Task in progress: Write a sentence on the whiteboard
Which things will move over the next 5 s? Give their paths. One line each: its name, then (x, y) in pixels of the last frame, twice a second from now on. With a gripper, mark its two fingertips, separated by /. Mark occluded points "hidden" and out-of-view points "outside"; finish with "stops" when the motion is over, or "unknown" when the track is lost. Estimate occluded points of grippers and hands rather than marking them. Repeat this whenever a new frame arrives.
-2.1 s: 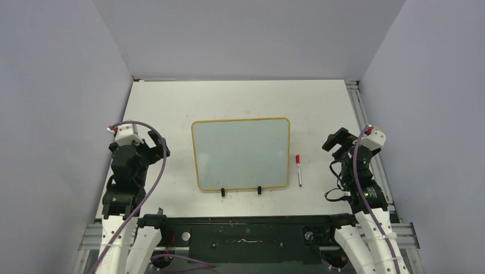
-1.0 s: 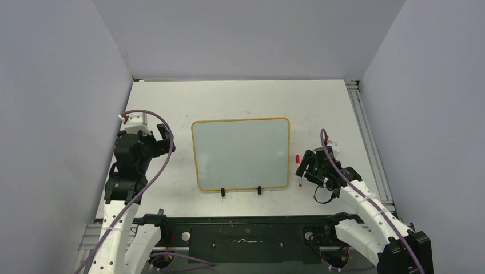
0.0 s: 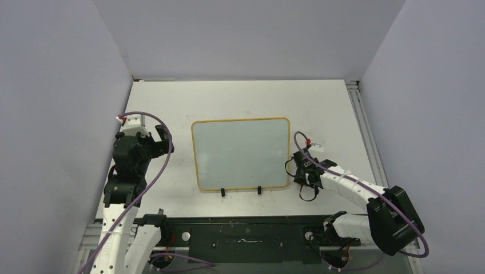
white marker pen: hidden hidden (290, 139) (275, 152) (255, 179) (246, 204) (245, 211) (244, 212) (240, 201) (237, 191) (240, 189)
red marker cap: hidden (311, 136) (300, 128) (270, 135) (243, 164) (232, 189) hidden hidden hidden hidden hidden
robot's left gripper: (144, 138)/(170, 134) (146, 138)/(171, 134) (157, 136)/(181, 137) (189, 129)/(211, 145) (217, 153)/(230, 179) (227, 178)/(231, 206) (227, 195)/(227, 217) (227, 201)/(226, 212) (225, 206)/(225, 209) (224, 190)/(224, 193) (228, 194)/(229, 196)
robot's right gripper: (300, 180)/(304, 181) (302, 177)/(305, 178) (302, 150)/(305, 151) (278, 159)/(281, 158) (255, 191)/(257, 190) (251, 211)/(253, 209) (250, 218)/(251, 217) (248, 219)/(249, 218) (247, 217)/(249, 215) (254, 195)/(266, 186) (248, 204)/(261, 192)

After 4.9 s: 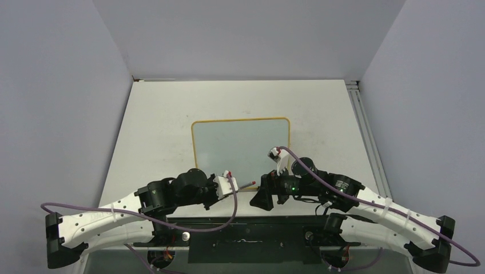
white marker pen: (239, 188) (241, 193) (242, 196) (243, 197) (243, 196) (244, 196) (253, 190) (262, 183) (273, 179) (277, 172) (275, 172)
red marker cap: hidden hidden hidden hidden hidden hidden hidden (233, 194) (228, 186) (204, 135) (167, 136)
robot's left gripper: (227, 192)/(228, 194) (230, 198)/(231, 201) (231, 201)/(232, 203) (232, 201)/(232, 203) (232, 202)/(232, 204) (232, 202)/(233, 204) (241, 192)/(241, 195) (236, 194)/(236, 197) (230, 187)/(231, 189) (206, 135)/(208, 136) (156, 132)/(158, 132)
robot's right gripper: (251, 202)/(263, 192) (242, 200)/(253, 191) (241, 200)/(246, 195) (244, 197)/(247, 195) (243, 197)/(246, 195) (244, 197)/(246, 196) (253, 188)/(255, 186) (262, 182)/(264, 179) (272, 178)/(274, 176) (275, 171)/(278, 169) (273, 171)/(276, 169)

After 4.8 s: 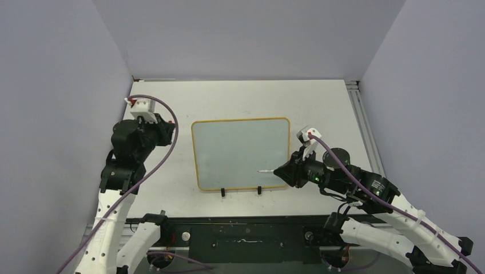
white marker pen: (277, 172) (274, 172) (271, 173) (269, 174) (269, 175) (268, 172) (251, 169) (236, 163) (223, 154) (216, 147) (213, 141)
red marker cap: (169, 123) (164, 156) (170, 160) (176, 163) (180, 163) stops
robot's left gripper: (171, 124)/(173, 124) (163, 152)/(165, 151) (172, 160)/(174, 159) (174, 163)/(177, 161) (171, 163)/(179, 159) (156, 144)/(172, 137) (164, 131)/(180, 128) (183, 132)/(193, 133) (190, 135)/(195, 135) stops
robot's right gripper: (274, 171)/(277, 169) (272, 171)/(274, 169) (266, 173)/(268, 171) (268, 172)/(270, 170) (268, 173)/(270, 171) (268, 172)/(271, 170) (250, 168)/(253, 166) (229, 158)/(232, 157) (217, 152)/(221, 150) (214, 145)/(217, 143) (211, 140)/(214, 138)

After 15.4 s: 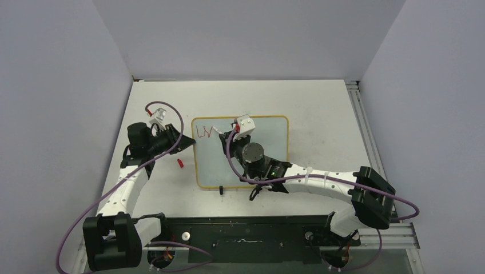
white marker pen: (223, 136) (225, 137) (228, 139) (228, 141) (227, 142) (227, 144) (228, 145) (229, 143) (229, 141) (230, 143) (233, 145)
robot's right gripper: (222, 134)/(225, 132) (224, 133)/(227, 131) (227, 139)/(230, 138) (227, 139)/(230, 137) (225, 140)/(229, 138) (226, 142)/(229, 141) (227, 143)/(230, 142) (227, 140)/(230, 139) (227, 138)/(231, 137) (228, 142)/(231, 140) (231, 143)/(235, 141)

